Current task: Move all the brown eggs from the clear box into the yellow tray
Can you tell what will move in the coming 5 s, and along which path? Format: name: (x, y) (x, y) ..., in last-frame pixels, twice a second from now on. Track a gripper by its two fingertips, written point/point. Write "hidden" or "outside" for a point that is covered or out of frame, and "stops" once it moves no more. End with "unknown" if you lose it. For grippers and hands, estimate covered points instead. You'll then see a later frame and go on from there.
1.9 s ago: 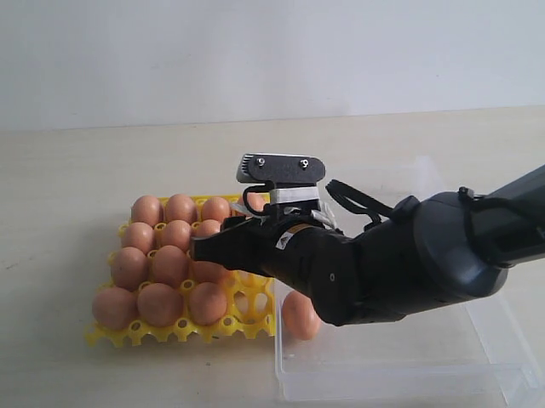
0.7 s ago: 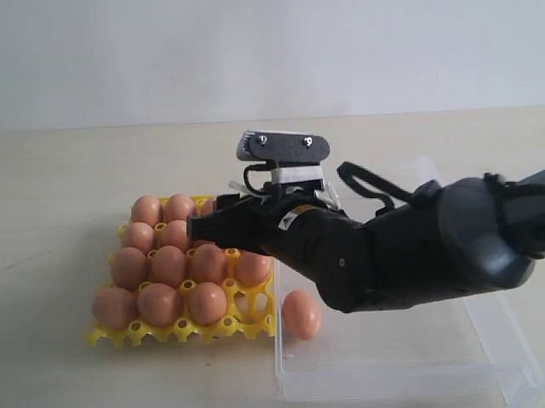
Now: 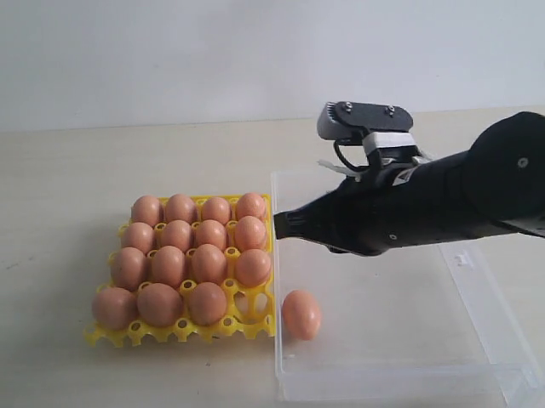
brown egg: (301, 314) (301, 314) (301, 314) (301, 312) (306, 310) (314, 294) (318, 258) hidden hidden hidden hidden
robot's right gripper: (307, 229)/(308, 228) (305, 293)/(346, 293) (293, 289)/(334, 290) (280, 307)/(320, 305) (283, 315)/(323, 312) (287, 302)/(323, 298) (289, 252)/(325, 247) (207, 210)/(248, 209) (201, 246)/(241, 243) (205, 251)/(245, 248) (214, 249)/(253, 248)

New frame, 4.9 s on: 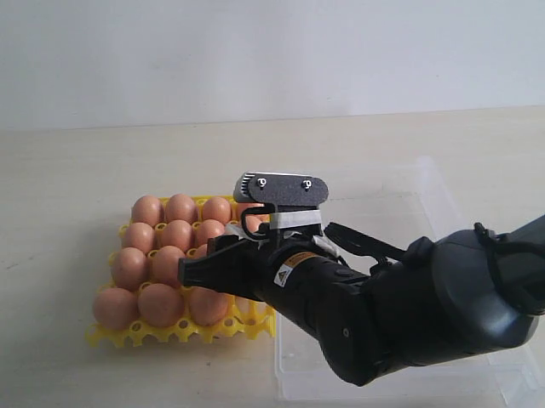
robot's right gripper: (213, 250)/(253, 248) (207, 261)/(247, 258) (224, 273)/(264, 270) (224, 268)/(264, 264) (222, 260)/(265, 256) (219, 254)/(263, 250) (242, 167)/(256, 163) (404, 137)/(405, 137) (531, 183)/(531, 183) outside outside

